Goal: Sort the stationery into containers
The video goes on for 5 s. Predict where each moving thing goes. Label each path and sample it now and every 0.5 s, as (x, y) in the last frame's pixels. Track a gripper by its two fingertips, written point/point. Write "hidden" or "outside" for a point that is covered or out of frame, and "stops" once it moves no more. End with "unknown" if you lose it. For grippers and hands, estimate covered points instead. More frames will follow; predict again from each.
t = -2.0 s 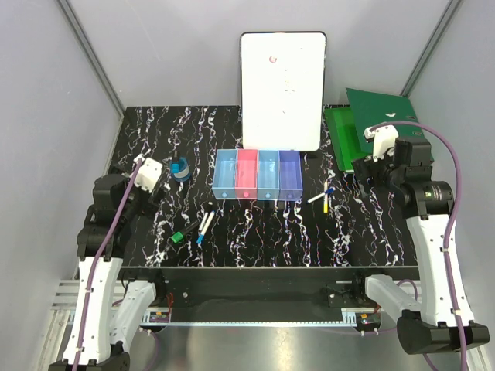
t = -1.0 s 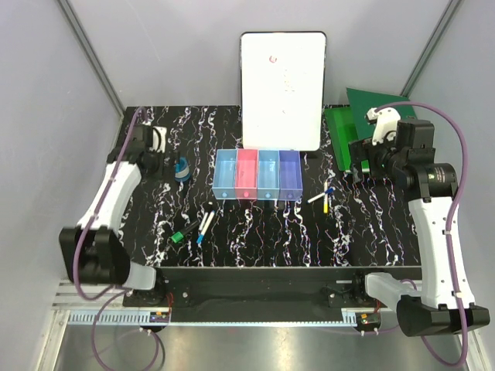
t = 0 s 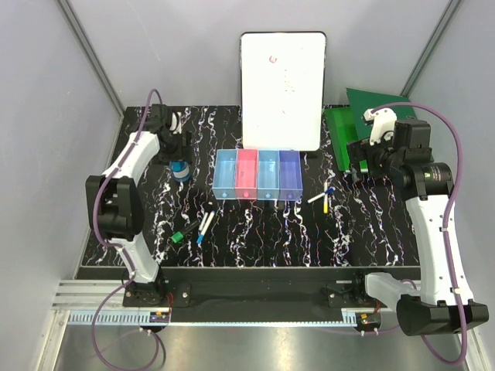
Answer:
black highlighter with blue cap: (176, 162) (176, 162) (176, 162) (176, 162) (176, 161) (176, 161) (174, 158) hidden hidden (220, 166) (223, 171)
robot's left gripper: (169, 164)/(191, 163) (172, 164)/(192, 164) (170, 166)/(189, 165) (174, 166)/(184, 166) (174, 166)/(184, 166) (174, 166)/(181, 166) (171, 164)/(177, 164) (174, 153)/(181, 155) (213, 164)/(218, 168) (217, 171)/(223, 173) (221, 175)/(227, 177)
robot's right gripper: (351, 167)/(381, 157) (351, 167)/(381, 157) (352, 168)/(382, 158) (351, 171)/(381, 161) (351, 171)/(381, 161) (351, 173)/(381, 163) (351, 174)/(381, 164) (351, 174)/(380, 163) (351, 176)/(381, 165) (351, 181)/(380, 169) (351, 182)/(381, 170)

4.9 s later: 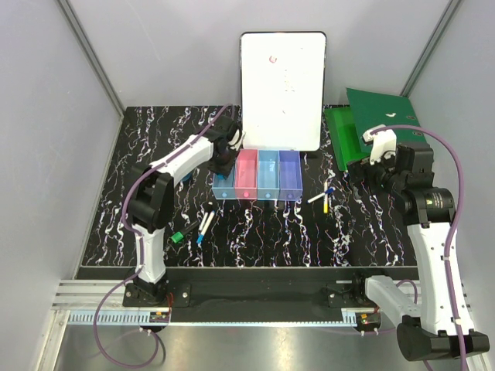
black highlighter with green cap: (186, 231) (186, 231) (186, 231) (186, 231) (185, 231) (185, 231) (183, 226) hidden (215, 165) (223, 170) (224, 171)
robot's left gripper: (221, 175)/(227, 177) (221, 175)/(232, 180) (215, 157)/(226, 164) (181, 219)/(189, 228) (177, 229)/(184, 239) (177, 233)/(182, 240) (179, 229)/(182, 233) (196, 167)/(201, 170) (213, 172)/(218, 173) (221, 175)/(226, 176) (222, 176)/(227, 177)

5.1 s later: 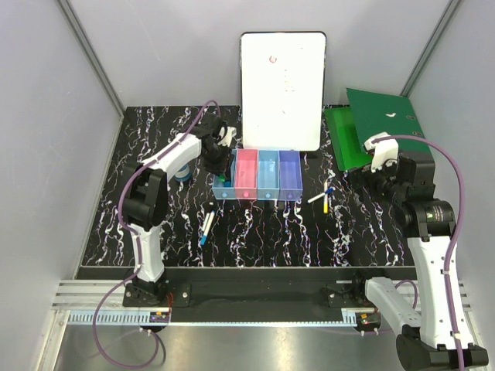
robot's left gripper: (222, 176)/(227, 177) (223, 173)/(230, 175) (223, 169)/(232, 171) (188, 151)/(196, 155) (170, 165)/(178, 168) (169, 166)/(179, 169) (172, 164)/(182, 166) (173, 164)/(182, 167) (177, 164)/(177, 164) (177, 158)/(178, 158) (176, 162)/(183, 164)
robot's right gripper: (353, 186)/(382, 175) (353, 186)/(382, 175) (353, 186)/(382, 174) (352, 185)/(381, 173) (352, 185)/(381, 173) (353, 185)/(382, 173) (353, 185)/(382, 173) (352, 185)/(382, 173) (352, 185)/(381, 173) (345, 181)/(374, 168) (346, 181)/(374, 168)

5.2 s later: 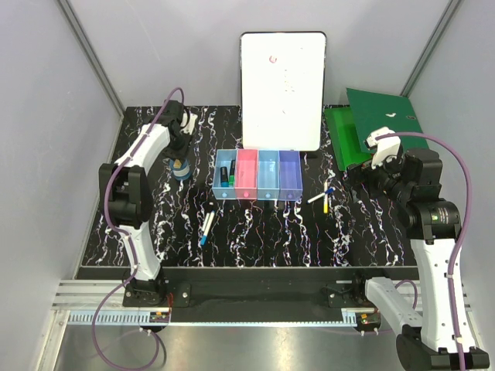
small orange eraser: (178, 163) (178, 163) (177, 163) (187, 156) (206, 145) hidden hidden hidden hidden hidden hidden
robot's left gripper: (175, 160)/(183, 162) (174, 160)/(181, 162) (178, 162)/(181, 163) (180, 160)/(182, 161) (197, 138)/(199, 139) (239, 157)/(240, 160) (280, 150)/(281, 153) (289, 158)/(290, 162) (290, 163)/(291, 167) (296, 163)/(297, 166) (298, 158)/(299, 162)
robot's right gripper: (346, 181)/(374, 168) (346, 181)/(374, 168) (346, 181)/(374, 168) (342, 175)/(370, 163) (319, 154)/(338, 150) (309, 142)/(320, 144) (300, 148)/(311, 151) (299, 154)/(312, 149) (301, 155)/(314, 147) (299, 157)/(310, 150) (298, 158)/(308, 153)

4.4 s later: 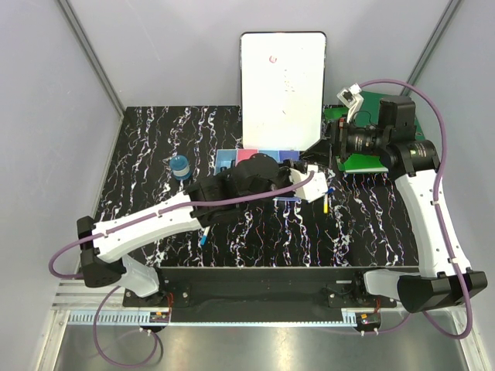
small orange eraser: hidden hidden hidden hidden hidden hidden hidden (300, 155) (298, 157) (289, 166) (288, 175)
robot's left gripper: (295, 165)/(296, 168) (298, 159)/(299, 162) (299, 159)/(300, 162) (299, 159)/(300, 163) (298, 159)/(299, 162) (296, 154)/(300, 165) (297, 145)/(304, 166) (228, 138)/(244, 163) (184, 143)/(202, 164) (169, 152)/(189, 168) (170, 151)/(191, 166)
robot's right gripper: (299, 157)/(311, 150) (298, 159)/(309, 153) (300, 157)/(303, 155) (299, 158)/(302, 156) (298, 158)/(301, 157) (299, 157)/(299, 157) (299, 157)/(299, 157) (307, 150)/(307, 150) (304, 154)/(304, 154) (290, 166)/(293, 164) (284, 161)/(296, 154)

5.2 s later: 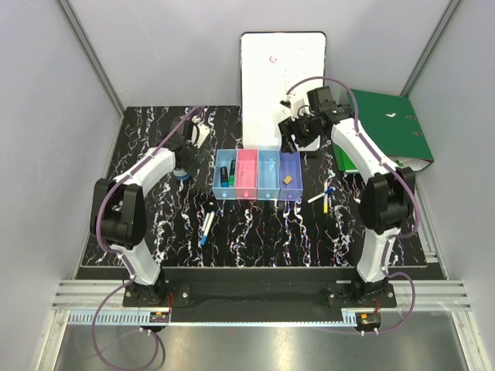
blue jar with label: (180, 169) (180, 169) (180, 168) (180, 169) (181, 170) (188, 166) (211, 151) (236, 134) (251, 130) (257, 138) (259, 134)
robot's left gripper: (169, 155)/(190, 168) (175, 152)/(194, 164) (171, 157)/(189, 167) (174, 162)/(190, 172) (175, 162)/(189, 171) (178, 154)/(192, 163) (187, 106)/(205, 121) (232, 118)/(247, 143) (248, 113)/(263, 140) (252, 125)/(268, 148) (255, 121)/(274, 142)
robot's right gripper: (282, 151)/(295, 143) (284, 141)/(298, 132) (284, 142)/(299, 132) (284, 142)/(298, 133) (284, 144)/(298, 134) (283, 147)/(299, 136) (272, 135)/(287, 125) (271, 125)/(268, 129) (273, 125)/(267, 133) (274, 124)/(268, 133) (275, 129)/(269, 138)

